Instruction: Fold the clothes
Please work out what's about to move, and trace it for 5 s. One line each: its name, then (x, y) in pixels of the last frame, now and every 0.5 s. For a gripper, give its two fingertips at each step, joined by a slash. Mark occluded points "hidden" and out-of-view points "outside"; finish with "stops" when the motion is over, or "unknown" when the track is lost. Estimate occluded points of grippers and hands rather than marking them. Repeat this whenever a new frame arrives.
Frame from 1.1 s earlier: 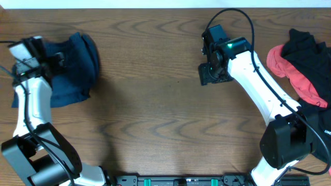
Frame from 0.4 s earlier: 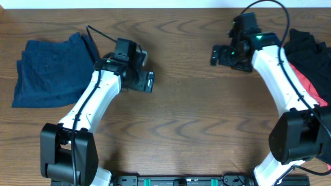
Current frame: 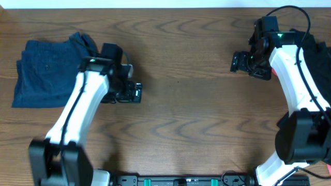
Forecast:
robot's left gripper: (116, 96)/(140, 98) (102, 95)/(130, 99) (99, 101)/(128, 106) (99, 101)/(128, 106) (99, 101)/(128, 105) (99, 101)/(128, 106) (99, 101)/(128, 106) (99, 101)/(128, 106) (99, 101)/(128, 106) (99, 101)/(128, 106) (91, 112)/(121, 115)
robot's right gripper: (232, 69)/(255, 75) (235, 76)/(264, 81) (244, 97)/(274, 103) (244, 101)/(274, 107) (244, 95)/(275, 97) (241, 105)/(270, 105) (242, 101)/(272, 100) (237, 105)/(266, 101) stops

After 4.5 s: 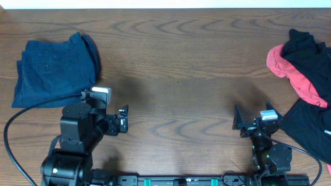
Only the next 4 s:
robot's left gripper: (99, 101)/(128, 106) (91, 114)/(121, 117) (91, 105)/(120, 106) (89, 104)/(118, 105) (94, 104)/(122, 106) stops

